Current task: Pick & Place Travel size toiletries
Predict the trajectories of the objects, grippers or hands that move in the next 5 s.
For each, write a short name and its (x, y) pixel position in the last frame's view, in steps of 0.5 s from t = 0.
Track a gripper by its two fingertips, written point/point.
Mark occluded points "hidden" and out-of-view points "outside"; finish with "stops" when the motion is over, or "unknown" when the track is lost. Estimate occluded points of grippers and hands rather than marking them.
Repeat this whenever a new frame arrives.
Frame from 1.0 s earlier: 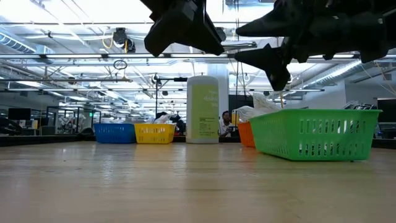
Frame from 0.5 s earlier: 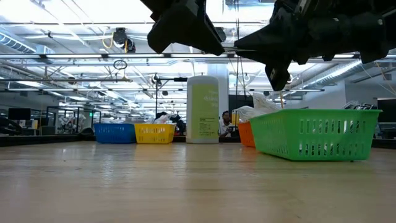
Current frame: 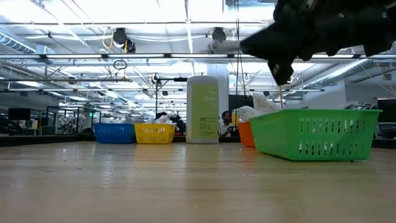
small flat toiletry packet: (228, 47) (301, 100) hidden hidden hidden hidden hidden hidden hidden hidden hidden
robot's left gripper: outside outside (156, 21)/(164, 7) outside outside (102, 18)/outside (93, 41)/(83, 26) (99, 55)/(88, 41) (101, 61)/(90, 49) stops
robot's right gripper: (235, 39)/(235, 41) (306, 79)/(306, 80) (310, 72)/(307, 85) (328, 5)/(303, 41) outside outside outside outside/(329, 5) (349, 23)/(323, 39) (340, 48)/(318, 61) (341, 51)/(318, 61)

